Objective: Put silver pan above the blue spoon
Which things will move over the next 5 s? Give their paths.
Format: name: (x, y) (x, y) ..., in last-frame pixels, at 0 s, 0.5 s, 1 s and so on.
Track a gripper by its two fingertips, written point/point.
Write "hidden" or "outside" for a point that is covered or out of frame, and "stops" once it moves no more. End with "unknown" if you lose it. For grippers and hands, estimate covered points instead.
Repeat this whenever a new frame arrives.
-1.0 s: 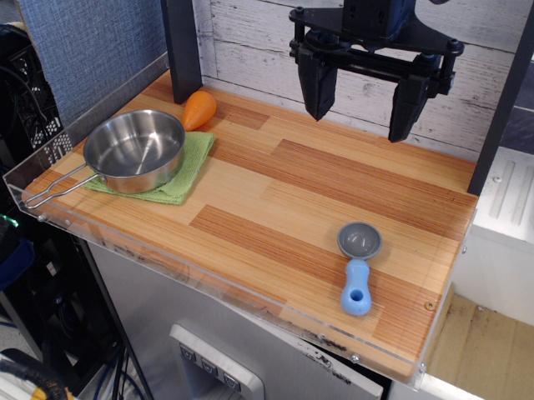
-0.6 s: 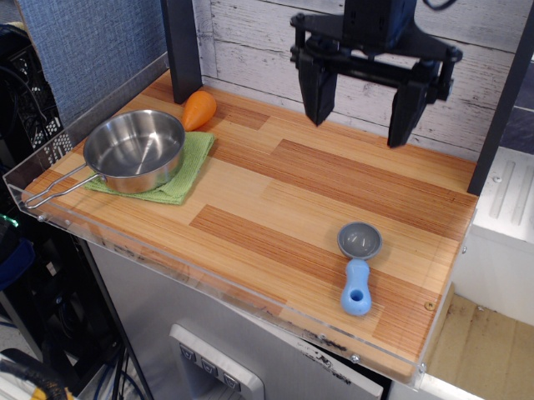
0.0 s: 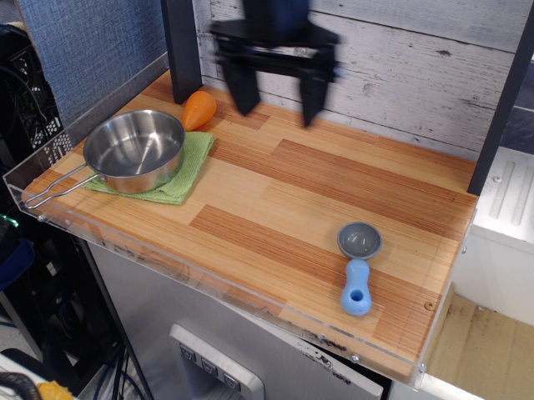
silver pan: (131, 153) (131, 153) (131, 153) (131, 153) (131, 153) (132, 155) (137, 161) (146, 105) (305, 73) (401, 128) (360, 162)
black robot gripper: (245, 114)/(308, 126) (188, 115)/(243, 127) (143, 122)/(198, 135) (124, 145)/(175, 158) (132, 164)/(181, 177) (166, 166)/(188, 177) (175, 169)/(187, 176) (181, 103)/(192, 109) (338, 77)/(349, 82) (426, 140)/(436, 146) (381, 175)/(390, 182)

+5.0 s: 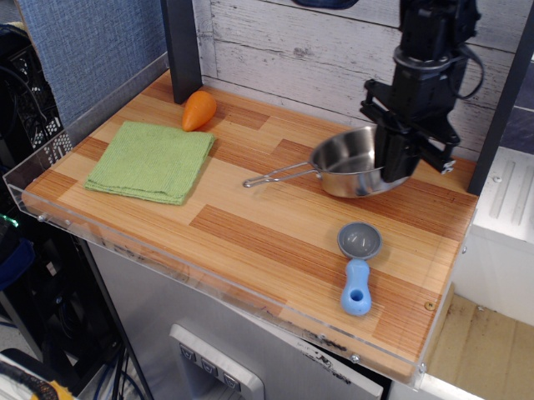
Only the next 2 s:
silver pan: (360, 162) (352, 166) (366, 169) (380, 174) (380, 174)
black robot gripper: (381, 175)/(390, 182) (377, 190)/(387, 198) (390, 194)/(400, 202) (380, 184)/(409, 200) (325, 97)/(389, 113)

